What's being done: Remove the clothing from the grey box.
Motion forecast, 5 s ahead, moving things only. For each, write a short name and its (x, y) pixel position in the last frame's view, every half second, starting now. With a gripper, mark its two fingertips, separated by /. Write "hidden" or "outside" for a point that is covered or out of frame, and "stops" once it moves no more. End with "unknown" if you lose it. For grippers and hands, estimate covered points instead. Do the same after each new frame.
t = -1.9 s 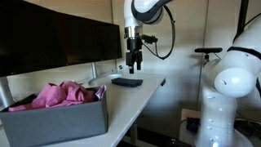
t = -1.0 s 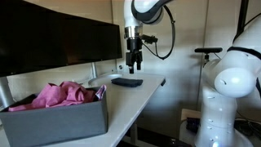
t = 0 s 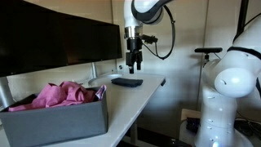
grey fabric box: (57, 118) (57, 118) (57, 118) (57, 118) (57, 118) (57, 118) (57, 118) (57, 118) (57, 118) (60, 113) (60, 112)
gripper: (139, 70)/(132, 74) (139, 70)/(132, 74) (138, 69)/(131, 73) (121, 65)/(112, 70) (99, 66)/(88, 71) (85, 73)/(76, 80) (77, 86)/(70, 95) (74, 96)/(69, 106) (73, 99)/(68, 108) (76, 96)/(74, 107) (74, 94)/(73, 106)

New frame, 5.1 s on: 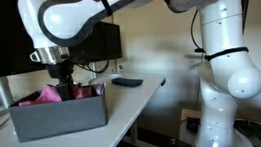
plain pink garment: (59, 98) (59, 99) (56, 99) (47, 102) (39, 90) (35, 75) (47, 54) (72, 49) (98, 57) (116, 68) (124, 77)
floral patterned garment: (73, 105) (73, 104) (72, 105) (67, 109) stops
grey fabric box: (60, 112) (59, 111) (57, 112) (50, 118) stops
gripper: (74, 94)/(72, 106) (71, 98)/(69, 105) (64, 104)/(63, 106) (53, 106)/(52, 108) (43, 89)/(41, 91) (46, 57)/(43, 58) (58, 38)/(55, 38) (80, 37)/(78, 37) (103, 44)/(101, 45) (122, 57)/(120, 58) (128, 66)/(126, 67)

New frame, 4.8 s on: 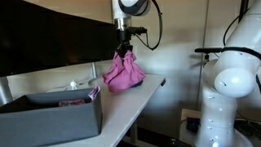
plain pink garment: (124, 75) (124, 80) (120, 89) (119, 97) stops
gripper: (127, 63)/(125, 64) (127, 68)/(126, 69) (124, 71)/(121, 74) (121, 68)/(114, 73) (117, 64)/(109, 68) (105, 56)/(98, 60) (90, 53)/(82, 58) (76, 63)/(65, 70) (68, 76)/(56, 84) (70, 90)/(58, 101) (76, 96)/(67, 108)

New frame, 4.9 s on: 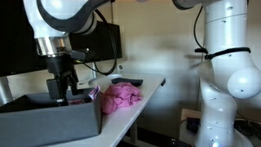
floral patterned garment: (67, 110) (67, 110) (67, 110) (67, 111) (67, 111) (66, 110) (59, 101) (52, 91) (47, 81) (53, 63) (67, 50)
gripper: (76, 95)/(66, 107) (78, 100)/(69, 112) (78, 103)/(70, 115) (79, 105)/(72, 117) (80, 110)/(77, 116) (77, 110)/(75, 113) (69, 103)/(67, 106) (56, 84)/(54, 86) (54, 65)/(52, 66) (61, 46)/(58, 47) (73, 34)/(71, 35)

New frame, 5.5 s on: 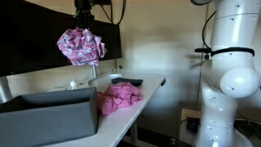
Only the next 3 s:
floral patterned garment: (82, 47) (98, 55) (114, 62) (126, 68) (121, 75) (122, 80) (123, 85)
gripper: (87, 35)/(85, 36) (101, 44)/(99, 45) (117, 51)/(115, 52) (128, 55)/(127, 56) (123, 59)/(120, 61) (126, 54)/(119, 59) (125, 50)/(117, 55)

